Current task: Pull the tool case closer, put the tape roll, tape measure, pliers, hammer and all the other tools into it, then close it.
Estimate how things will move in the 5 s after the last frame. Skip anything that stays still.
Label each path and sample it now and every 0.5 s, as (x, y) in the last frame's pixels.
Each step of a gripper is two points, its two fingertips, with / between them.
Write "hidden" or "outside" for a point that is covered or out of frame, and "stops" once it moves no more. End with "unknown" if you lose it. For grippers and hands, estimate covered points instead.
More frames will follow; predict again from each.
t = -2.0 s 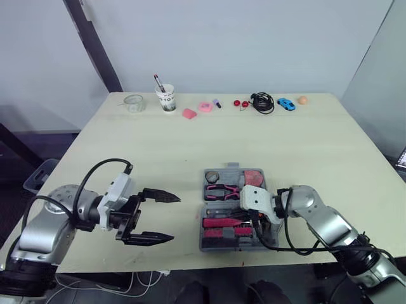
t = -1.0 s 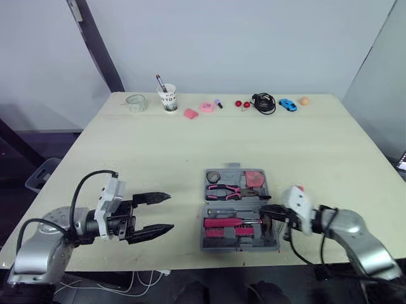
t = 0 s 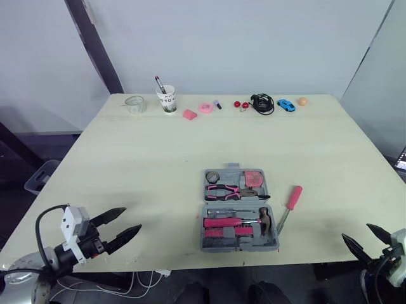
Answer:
pink-handled screwdriver: (290, 208) (290, 208) (290, 208) (294, 207) (297, 205) (289, 206) (266, 213) (249, 228) (238, 238) (237, 240) (236, 243)
left gripper: (126, 208)/(142, 225) (160, 184)/(171, 208) (185, 179)/(192, 209) (191, 178)/(196, 210) (197, 177)/(200, 210) (198, 181)/(198, 217) (190, 192)/(184, 230) (179, 204)/(174, 242) (173, 211)/(167, 250) (172, 213)/(166, 252) (172, 215)/(165, 255)
right gripper: (342, 234)/(366, 224) (303, 213)/(324, 202) (277, 198)/(300, 192) (284, 199)/(300, 194) (290, 200)/(300, 197) (283, 205)/(288, 200) (259, 216)/(262, 208) (243, 232)/(246, 224) (233, 242)/(236, 235) (233, 244)/(235, 237) (232, 246)/(233, 239)

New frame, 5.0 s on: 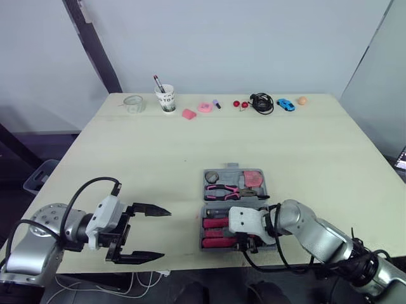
left gripper: (172, 215)/(165, 255) (172, 215)/(165, 255) (172, 214)/(166, 254) (173, 213)/(168, 253) (161, 211)/(162, 244) (139, 207)/(150, 230) (118, 204)/(138, 216) (145, 195)/(160, 210) (176, 201)/(176, 203) (200, 205)/(200, 206) (204, 204)/(204, 205)
right gripper: (232, 246)/(233, 239) (223, 233)/(223, 229) (230, 245)/(230, 242) (232, 245)/(233, 240) (256, 244)/(261, 237) (294, 243)/(306, 232) (332, 242)/(351, 227) (305, 225)/(320, 210) (282, 206)/(282, 204) (265, 203)/(266, 202) (264, 203)/(265, 202)

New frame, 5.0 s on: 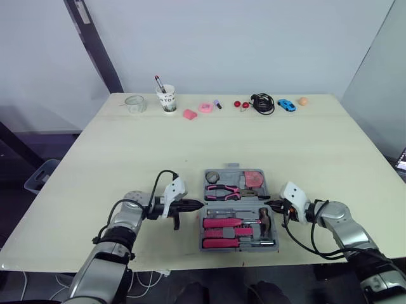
pink-handled screwdriver: (236, 243) (237, 248) (239, 254) (240, 260) (239, 258) stops
grey tool case: (238, 211) (239, 215) (240, 220) (242, 224) (241, 223) (241, 221) stops
pink-handled hammer: (238, 222) (239, 227) (240, 231) stops
pink and black pliers: (231, 193) (232, 196) (233, 200) (235, 203) (235, 202) stops
pink tape measure: (253, 179) (255, 182) (256, 185) (258, 189) (258, 188) (258, 186) (258, 186) (258, 186) (258, 186) (256, 186) (257, 183)
black tape roll: (212, 177) (213, 180) (214, 183) (215, 186) (215, 185) (215, 184) (215, 184) (215, 184) (215, 184) (214, 184) (212, 181)
left gripper: (204, 204)/(204, 205) (206, 208)/(205, 209) (208, 211)/(206, 213) (210, 215)/(207, 217) (210, 213)/(208, 215) (210, 212)/(208, 214) (210, 212)/(208, 214) (202, 209)/(202, 210) (218, 228)/(217, 230) (224, 238)/(224, 240) (225, 239)/(224, 241)
right gripper: (264, 203)/(265, 202) (266, 208)/(267, 206) (267, 212)/(269, 210) (269, 217)/(270, 215) (269, 215)/(270, 214) (268, 214)/(270, 212) (268, 213)/(270, 212) (282, 203)/(283, 201) (269, 197)/(277, 190) (256, 189)/(266, 186) (249, 185)/(261, 185)

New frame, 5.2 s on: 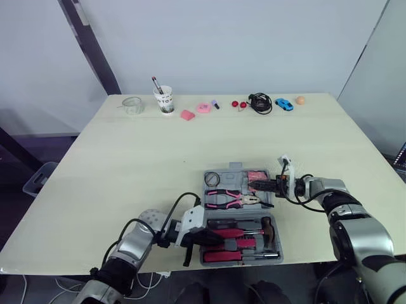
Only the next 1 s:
grey tool case: (240, 218) (243, 229) (245, 235)
left gripper: (225, 239)/(224, 241) (188, 230)/(188, 231) (166, 224)/(166, 225)
right gripper: (248, 184)/(260, 183) (265, 206)/(269, 196) (275, 220)/(274, 204)

